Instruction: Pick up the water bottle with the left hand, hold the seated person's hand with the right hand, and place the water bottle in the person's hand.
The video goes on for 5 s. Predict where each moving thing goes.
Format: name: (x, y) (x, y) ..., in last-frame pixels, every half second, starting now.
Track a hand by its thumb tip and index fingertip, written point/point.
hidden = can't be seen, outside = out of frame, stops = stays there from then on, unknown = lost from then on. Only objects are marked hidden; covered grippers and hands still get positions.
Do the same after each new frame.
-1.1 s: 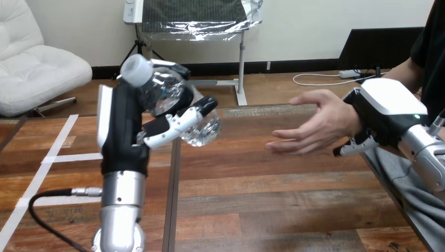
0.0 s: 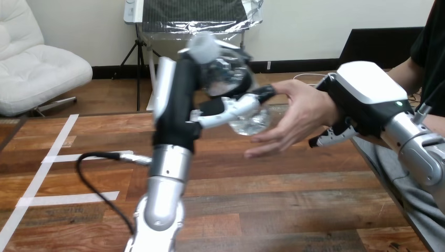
clear plastic water bottle: (229, 85) (254, 86) (263, 85) (273, 90) (278, 93) (280, 93) (285, 95) (290, 98) (291, 103) (290, 110) (288, 117)
left robot hand: (272, 90)/(249, 57) (298, 93)/(276, 61) (307, 95)/(284, 63) (315, 100)/(293, 68) (322, 102)/(300, 68) (323, 102)/(302, 68) (327, 106)/(307, 70) (335, 112)/(311, 57) (340, 111)/(306, 45) (343, 105)/(296, 32) (345, 100)/(289, 23)
right robot hand: (311, 143)/(313, 89) (306, 141)/(305, 87) (308, 143)/(307, 88) (311, 146)/(310, 91) (316, 146)/(313, 92) (318, 147)/(314, 91) (318, 150)/(310, 90) (319, 158)/(307, 90) (319, 165)/(304, 89) (318, 172)/(301, 89) (318, 177)/(298, 92)
person's hand: (270, 86)/(250, 139) (281, 86)/(261, 139) (286, 91)/(253, 136) (292, 95)/(268, 132) (298, 96)/(275, 132) (300, 95)/(276, 132) (305, 97)/(279, 135) (308, 102)/(280, 139) (308, 110)/(278, 142) (306, 119)/(275, 144) (303, 127)/(271, 148)

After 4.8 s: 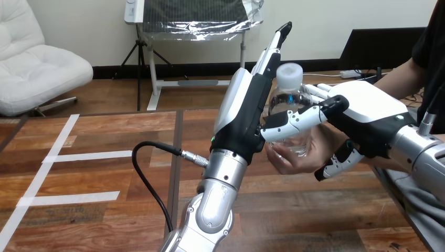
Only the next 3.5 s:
clear plastic water bottle: (290, 113) (285, 122) (281, 132) (283, 143) (287, 150) (292, 154) (296, 150) (300, 148)
left robot hand: (346, 102)/(289, 24) (345, 99)/(289, 22) (339, 97)/(284, 24) (316, 98)/(273, 34) (283, 98)/(255, 44) (240, 100)/(229, 54) (201, 107)/(199, 61) (186, 136)/(189, 93)
right robot hand: (317, 175)/(299, 88) (320, 179)/(296, 98) (332, 176)/(309, 95) (355, 174)/(344, 92) (362, 181)/(359, 100) (352, 160)/(359, 83) (322, 148)/(327, 78) (289, 152)/(285, 98)
person's hand: (305, 125)/(273, 145) (301, 131)/(269, 152) (298, 138)/(266, 160) (299, 148)/(268, 168) (302, 156)/(272, 172) (306, 162)/(276, 175) (309, 160)/(278, 169) (312, 161)/(279, 169)

